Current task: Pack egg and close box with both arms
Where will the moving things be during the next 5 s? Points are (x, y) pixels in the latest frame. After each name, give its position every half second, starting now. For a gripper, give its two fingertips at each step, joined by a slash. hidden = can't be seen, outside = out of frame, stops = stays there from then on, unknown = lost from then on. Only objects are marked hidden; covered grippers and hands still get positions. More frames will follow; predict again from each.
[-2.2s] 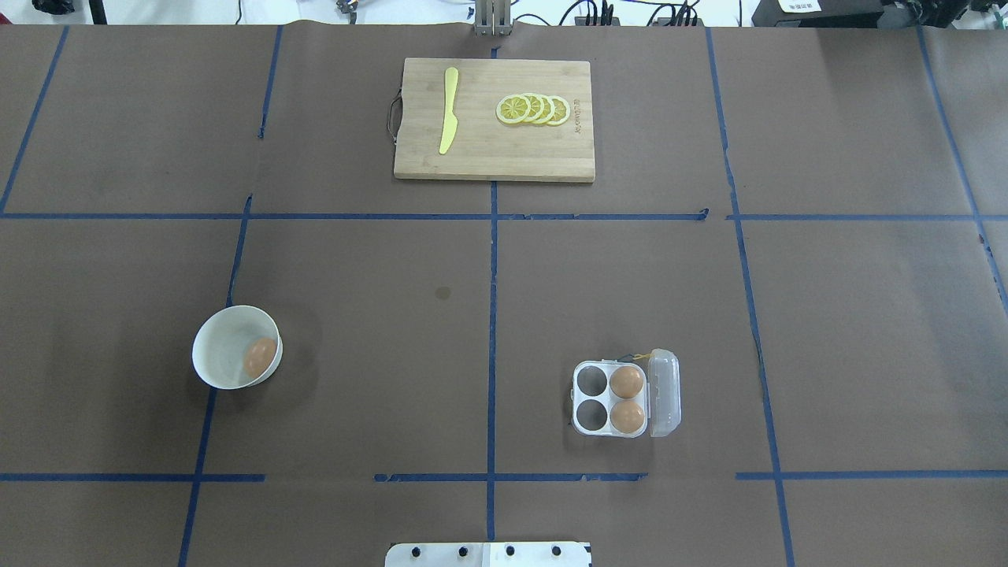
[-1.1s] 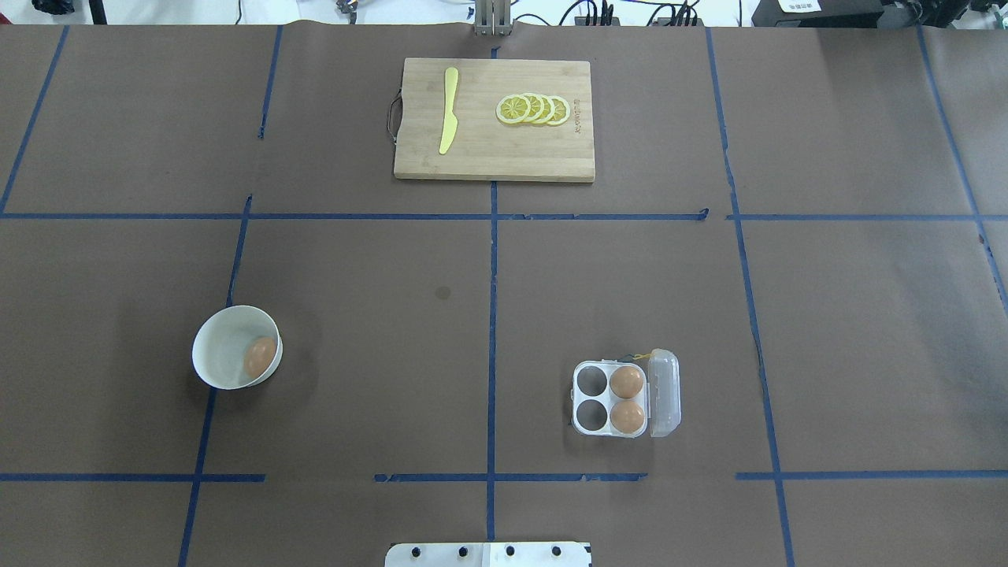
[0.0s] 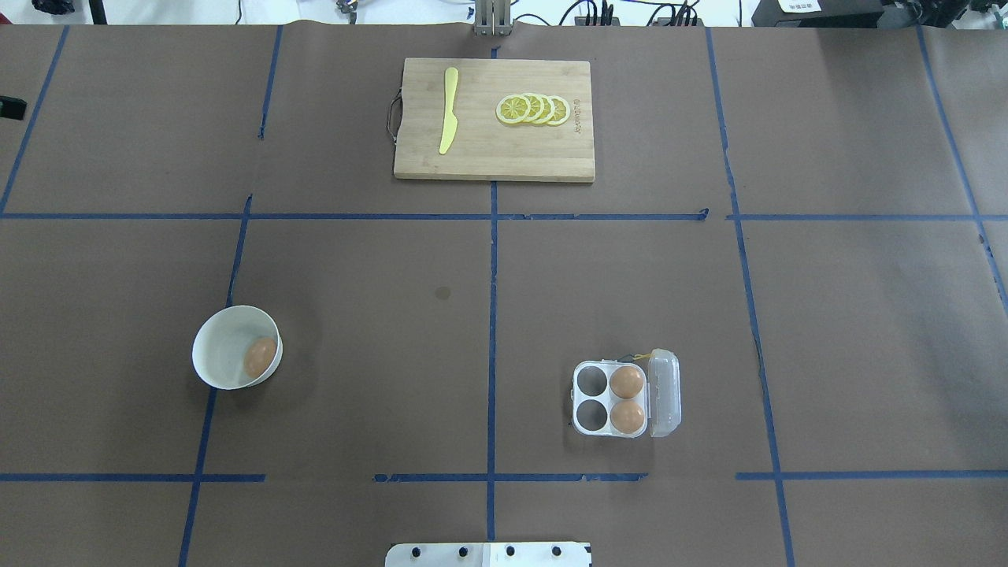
brown egg: (260, 356) (260, 356) (260, 356) (260, 356) (260, 356) (260, 356) (260, 356) (259, 355) (255, 322) (276, 272) (349, 243)
robot's left gripper: outside (98, 202)/(133, 230) (169, 294)/(219, 307) (200, 341)/(242, 345) (213, 349)/(254, 353) (223, 363)/(264, 366) (227, 366)/(268, 369) (234, 366)/(268, 369) (235, 354)/(264, 358) (249, 272)/(277, 286) (342, 229)/(367, 247)

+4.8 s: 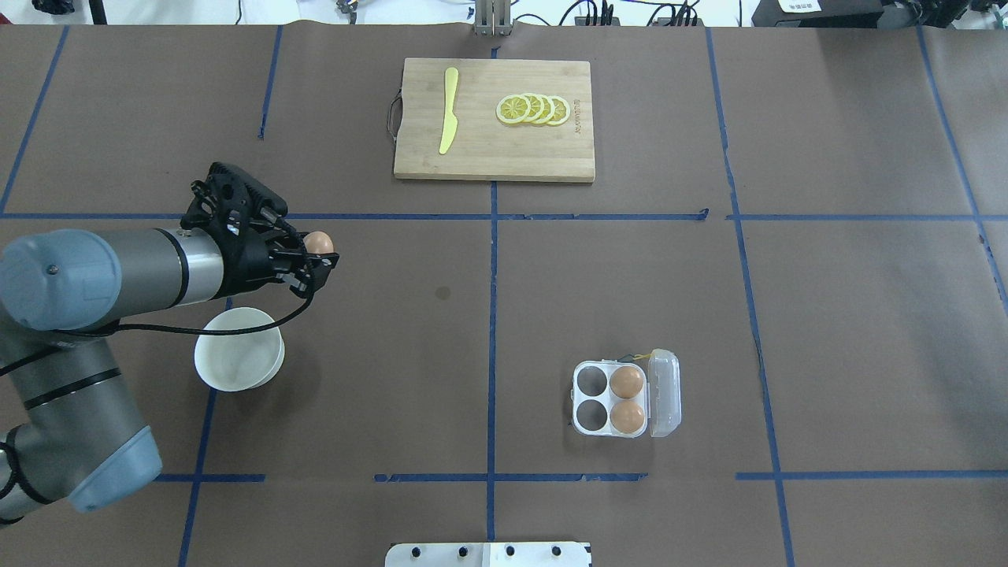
brown egg: (317, 246) (383, 240) (458, 275) (534, 315) (595, 349) (593, 360) (591, 371) stops
robot's left gripper: (291, 244)/(317, 261) (399, 238)/(424, 257) (479, 285)/(499, 312) (568, 302)/(588, 330) (602, 314)/(621, 343) (605, 319)/(624, 348) (605, 319)/(626, 353) (603, 317)/(628, 358) (594, 298)/(630, 352) (522, 247)/(561, 300) (368, 153)/(414, 195)

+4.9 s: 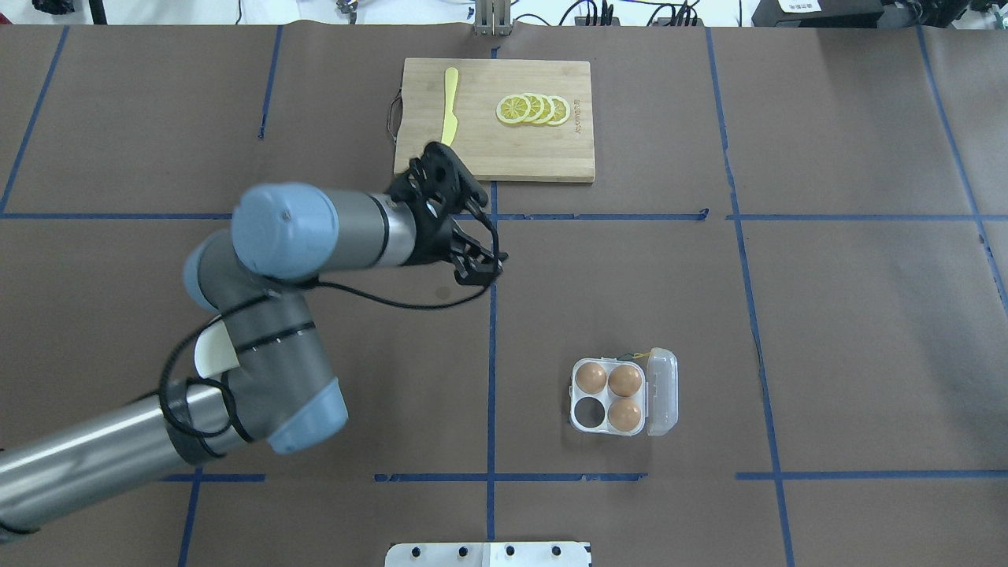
robot's left gripper: (414, 174)/(458, 219) (162, 71)/(215, 117) outside outside outside outside outside outside outside outside outside
robot's right gripper: outside outside outside outside (933, 206)/(990, 195) (785, 270)/(818, 269) (680, 322)/(685, 323) (624, 337)/(632, 338) (608, 334)/(617, 335) (597, 319)/(607, 321) (683, 329)/(692, 330)

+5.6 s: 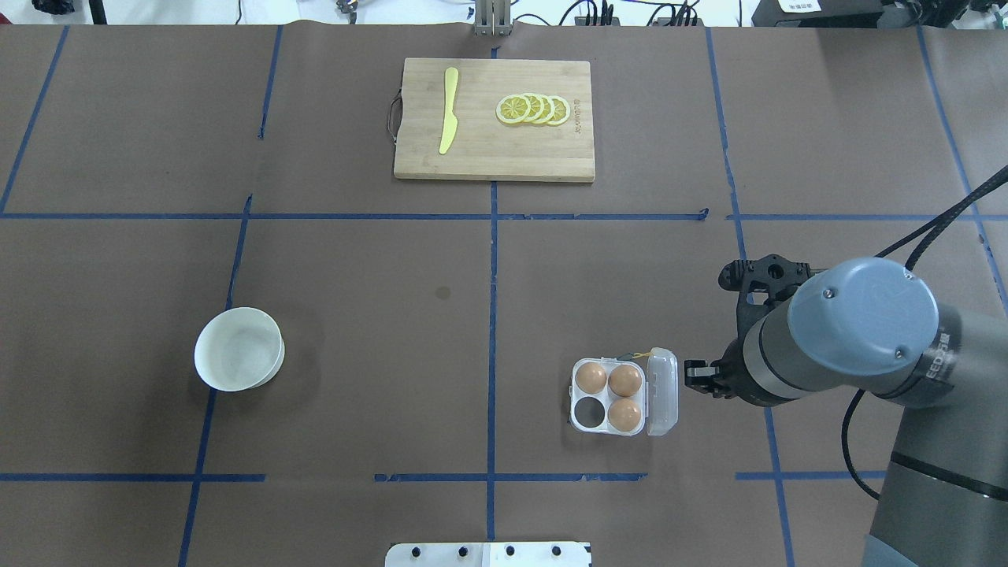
robot's right gripper: (715, 389)/(724, 390) (679, 405)/(688, 406) (656, 399)/(661, 400) (683, 384)/(685, 385) (779, 339)/(781, 339) (964, 265)/(969, 263) outside outside outside stops

